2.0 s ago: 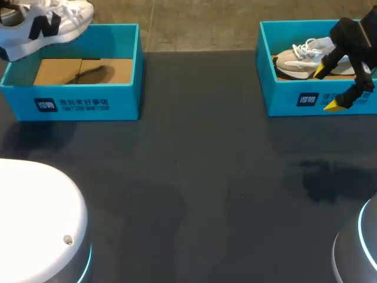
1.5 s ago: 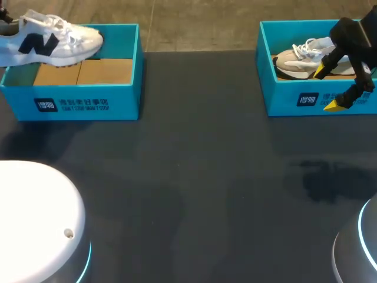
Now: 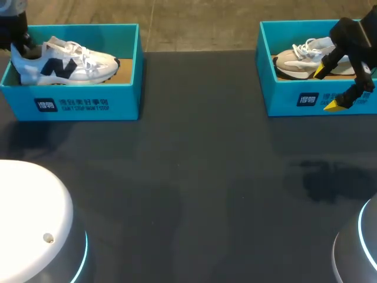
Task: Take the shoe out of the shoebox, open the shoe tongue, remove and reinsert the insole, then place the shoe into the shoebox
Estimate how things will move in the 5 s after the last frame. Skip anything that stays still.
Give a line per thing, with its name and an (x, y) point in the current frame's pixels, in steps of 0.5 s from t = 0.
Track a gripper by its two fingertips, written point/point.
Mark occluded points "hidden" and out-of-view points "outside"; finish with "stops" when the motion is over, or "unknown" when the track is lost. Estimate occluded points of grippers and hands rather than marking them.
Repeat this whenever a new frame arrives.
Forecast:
white sneaker with black logo: (64, 64) (69, 74) (72, 81) (74, 86) stops
robot's left gripper: (17, 58)/(14, 56) (22, 72)/(19, 70) (27, 82)/(24, 80) (30, 87)/(28, 85) (35, 84)/(27, 79) (38, 73)/(19, 62) (37, 64)/(8, 56) (36, 64)/(7, 56) (47, 55)/(17, 56) (52, 45)/(22, 49) (63, 39)/(35, 48)
robot's right gripper: (327, 110)/(318, 81) (327, 110)/(318, 81) (327, 110)/(318, 81) (327, 110)/(318, 81) (327, 110)/(318, 81) (327, 110)/(318, 81) (327, 110)/(318, 81) (327, 110)/(318, 81) (327, 107)/(319, 78) (343, 72)/(334, 43) (344, 46)/(333, 18)

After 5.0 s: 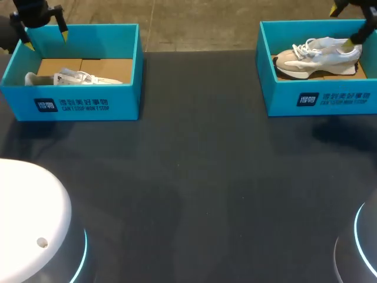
robot's left gripper: (63, 39)/(35, 48) (69, 36)/(43, 49) (69, 37)/(44, 50) (69, 37)/(44, 50) (69, 37)/(44, 50) (69, 37)/(44, 50) (69, 37)/(44, 50) (70, 33)/(42, 45) (74, 32)/(47, 44) (72, 30)/(44, 42) (73, 29)/(44, 41)
robot's right gripper: (344, 46)/(333, 18) (339, 28)/(336, 4) (343, 18)/outside (343, 18)/(349, 1) (350, 13)/outside (352, 19)/(376, 10) (352, 22)/outside (352, 22)/(376, 18) (350, 34)/(376, 30) (346, 39)/(373, 35) (345, 39)/(372, 37)

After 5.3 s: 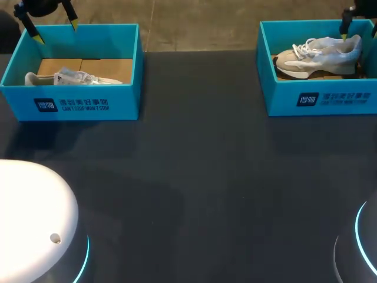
beige and white sneaker: (319, 58) (319, 58) (319, 58) (319, 58) (319, 58) (321, 53) (326, 44) (329, 34) (332, 24) (322, 26) (304, 35)
robot's right gripper: (345, 39)/(371, 36) (346, 42)/(372, 40) (344, 50)/(367, 48) (344, 57)/(365, 55) (353, 58)/(362, 57) (356, 57)/(361, 56) (368, 41)/(372, 41) (376, 21)/outside outside (374, 19)/outside (359, 25)/(364, 25)

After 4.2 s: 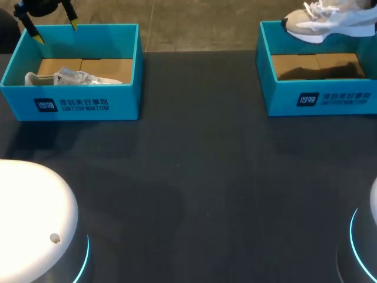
beige and white sneaker: (333, 20) (315, 29) (296, 39) (278, 48) (262, 67) (245, 81) (233, 94) (225, 110) (219, 124) (214, 136) (209, 147)
robot's right gripper: outside (368, 20)/(374, 19) (351, 30)/(357, 30) (331, 48)/(337, 48) (316, 66)/(322, 66) (300, 81)/(305, 81) (289, 94)/(295, 94) (280, 112)/(286, 113) (282, 128)/(288, 128) (271, 137)/(277, 138) (266, 149)/(272, 150)

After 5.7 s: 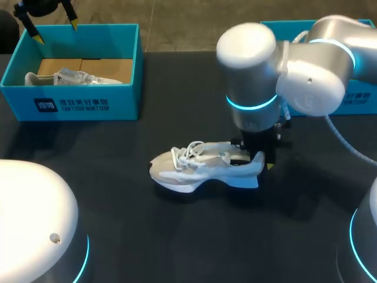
beige and white sneaker: (207, 167) (205, 170) (202, 172) (200, 175) stops
robot's right gripper: (262, 166)/(267, 166) (255, 172)/(260, 172) (242, 169)/(261, 170) (227, 153)/(259, 149) (228, 147)/(257, 132) (251, 150)/(269, 124) (246, 150)/(258, 122) (264, 148)/(265, 120) (276, 149)/(277, 122) (279, 152)/(279, 124) (282, 169)/(280, 142)

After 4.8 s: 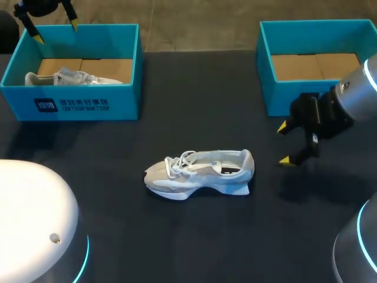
robot's right gripper: (283, 161)/(281, 134) (276, 180)/(276, 153) (257, 179)/(258, 153) (249, 181)/(251, 156) (243, 186)/(245, 161) (239, 187)/(242, 163) (237, 187)/(241, 164) (240, 188)/(242, 164) (240, 189)/(242, 165) stops

